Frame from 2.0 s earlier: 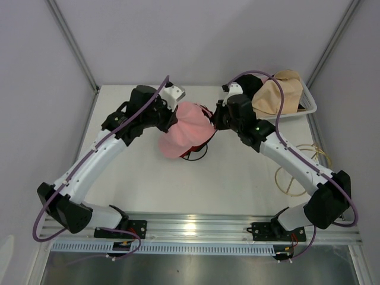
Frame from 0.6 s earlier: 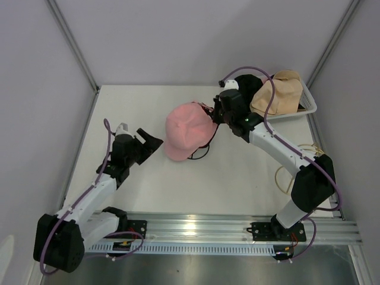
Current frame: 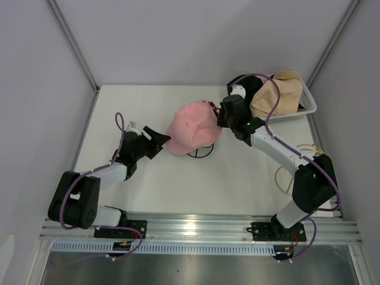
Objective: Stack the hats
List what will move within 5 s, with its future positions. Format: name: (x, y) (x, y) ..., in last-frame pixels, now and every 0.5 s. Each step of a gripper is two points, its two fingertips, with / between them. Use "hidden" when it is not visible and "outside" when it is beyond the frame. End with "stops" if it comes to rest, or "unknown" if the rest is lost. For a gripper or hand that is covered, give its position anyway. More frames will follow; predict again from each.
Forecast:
pink baseball cap: (193, 127) (197, 127) (198, 125) (202, 120) (200, 119) (193, 118) (192, 118) (193, 119) (196, 122) stops
red baseball cap: (195, 126) (199, 126) (200, 124) (203, 120) (202, 119) (197, 118) (196, 119) (197, 119) stops
black wire hat stand: (199, 134) (202, 134) (203, 133) (207, 128) (204, 127) (198, 127) (197, 126) (198, 126) stops
robot's left gripper: (162, 146)/(169, 137) (168, 137)/(173, 130) (173, 134)/(174, 131) (172, 124)/(172, 124) (169, 144)/(169, 144) (160, 125)/(165, 123) (159, 104)/(168, 101) (186, 100)/(195, 99) (201, 99)/(212, 100) stops
robot's right gripper: (221, 117)/(221, 117) (224, 117)/(224, 117) (225, 118)/(225, 118) (229, 118)/(229, 118) (226, 119)/(231, 120) (221, 101)/(241, 102) (218, 92)/(235, 91) (217, 105)/(230, 105) (218, 111)/(223, 112) (221, 107)/(236, 110) (221, 101)/(236, 102)

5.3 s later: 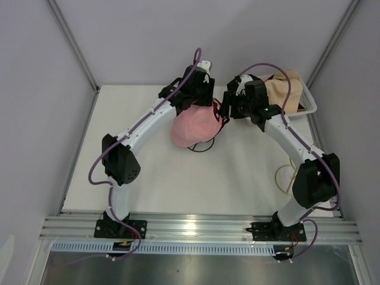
robot's left gripper: (201, 98)/(212, 100) (199, 97)/(214, 100) (166, 97)/(186, 95) (151, 125)/(169, 118) (158, 134)/(172, 126) (165, 118)/(169, 116) (168, 118)/(171, 117) (173, 115)/(176, 114) (167, 116)/(171, 115) (161, 108)/(166, 106) (149, 94)/(157, 92)
robot's right gripper: (219, 112)/(231, 111) (224, 111)/(225, 111) (221, 111)/(221, 111) (221, 113)/(221, 113) (220, 117)/(220, 117) (220, 118)/(220, 118) (219, 118)/(220, 118) (218, 119)/(220, 119) (214, 118)/(232, 117) (216, 106)/(235, 107) (218, 105)/(233, 108)

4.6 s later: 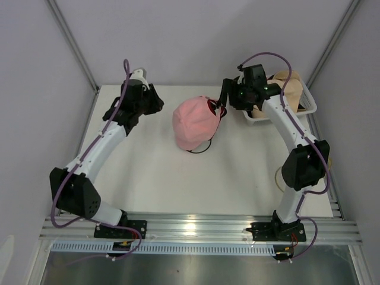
pink baseball cap: (196, 122) (198, 122) (198, 122) (196, 123) (194, 123) (194, 123) (194, 123) (192, 122) (179, 121) (152, 127) (123, 137)
red baseball cap: (198, 121) (199, 121) (199, 121) (198, 122) (196, 122) (196, 122) (195, 122) (193, 120) (179, 120) (152, 125) (124, 136)
black wire hat stand: (197, 129) (199, 128) (199, 128) (198, 128) (196, 129) (196, 129) (196, 129) (195, 127) (181, 124) (155, 129) (128, 140)
robot's left gripper: (157, 104)/(163, 103) (153, 95)/(162, 94) (178, 104)/(189, 105) (184, 102)/(197, 105) (177, 100)/(191, 103) (176, 103)/(194, 108) (170, 100)/(186, 100) (180, 104)/(193, 100) (165, 113)/(180, 106) (122, 123)/(140, 110) (98, 127)/(118, 114)
robot's right gripper: (218, 105)/(236, 108) (218, 105)/(230, 107) (221, 110)/(223, 110) (216, 109)/(228, 111) (212, 101)/(229, 102) (217, 98)/(232, 99) (205, 110)/(219, 114) (204, 107)/(217, 115) (186, 99)/(198, 106) (154, 107)/(167, 112) (128, 119)/(141, 127)

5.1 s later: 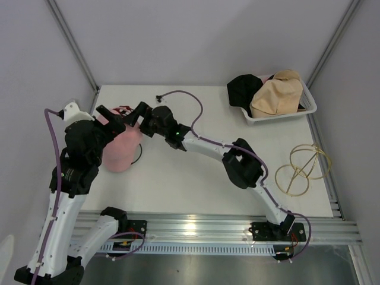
pink baseball cap: (119, 139) (111, 140) stops
red baseball cap: (120, 137) (112, 138) (111, 138) (110, 138) (110, 138) (110, 138) (110, 138) (110, 138) (110, 138) (110, 138) hidden
black wire hat stand: (125, 141) (116, 142) (116, 142) (116, 142) (116, 142) (116, 142) (116, 142) hidden (116, 142) stops
gold wire hat stand: (303, 169) (303, 169) (303, 169) (303, 169) (303, 169) (302, 169) (294, 165) (263, 153) (210, 141) (196, 139) (196, 139)
robot's left gripper: (98, 128)/(118, 115) (104, 127)/(125, 116) (163, 117)/(181, 123) (257, 138)/(263, 158) (265, 136)/(273, 155) (233, 119)/(245, 137) (221, 118)/(235, 135) (197, 108)/(215, 120) (134, 112)/(157, 109) (123, 124)/(145, 120) (129, 121)/(151, 120)
robot's right gripper: (123, 120)/(137, 127) (147, 116)/(164, 120) (240, 69)/(263, 75) (323, 113)/(342, 133) (306, 139)/(325, 157) (300, 153)/(318, 170) (306, 159)/(306, 160) (268, 145)/(268, 145) (194, 132)/(194, 132) (183, 130)/(204, 127) (270, 80)/(290, 90)

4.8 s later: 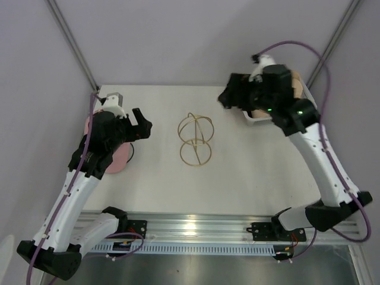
beige bucket hat: (277, 98) (277, 98) (276, 98) (264, 96) (213, 90) (194, 104) (187, 115) (182, 113) (181, 117) (199, 136) (200, 141)
robot's left gripper: (129, 126)/(150, 123) (130, 120)/(151, 121) (133, 121)/(154, 123) (137, 122)/(158, 124) (134, 123)/(155, 125) (122, 127)/(144, 126) (130, 129)/(150, 126) (132, 128)/(151, 125) (120, 128)/(141, 124) (121, 130)/(142, 126) (125, 130)/(145, 126)
robot's right gripper: (219, 98)/(241, 98) (266, 99)/(283, 105) (265, 99)/(281, 99) (272, 85)/(272, 85) (212, 71)/(213, 71) (185, 108)/(186, 106) (191, 114)/(191, 114) (184, 89)/(184, 89) (185, 115)/(185, 115) (196, 119)/(196, 119) (207, 136)/(212, 134)

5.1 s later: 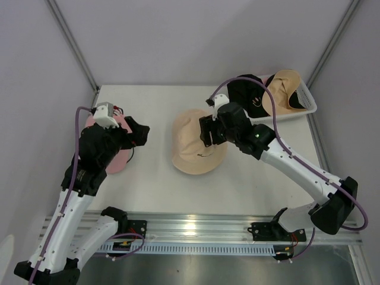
black hat with beige lining: (284, 93) (284, 93) (284, 93) (284, 93) (284, 92) (284, 91) (260, 69) (204, 49) (185, 84) (175, 91) (182, 122)
robot's left gripper: (128, 130)/(148, 127) (159, 120)/(177, 121) (178, 129)/(194, 131) (177, 131)/(194, 133) (160, 119)/(180, 121) (149, 116)/(169, 118) (150, 111)/(170, 112) (173, 75)/(188, 81) (184, 88)/(184, 88) (168, 91)/(168, 91) (185, 130)/(185, 130)
robot's right gripper: (201, 136)/(216, 130) (208, 93)/(225, 90) (201, 117)/(209, 117) (208, 109)/(224, 110) (269, 65)/(288, 73) (271, 81)/(274, 82) (270, 54)/(270, 54) (198, 49)/(198, 49) (185, 69)/(185, 69) (181, 83)/(181, 83) (207, 118)/(207, 118)

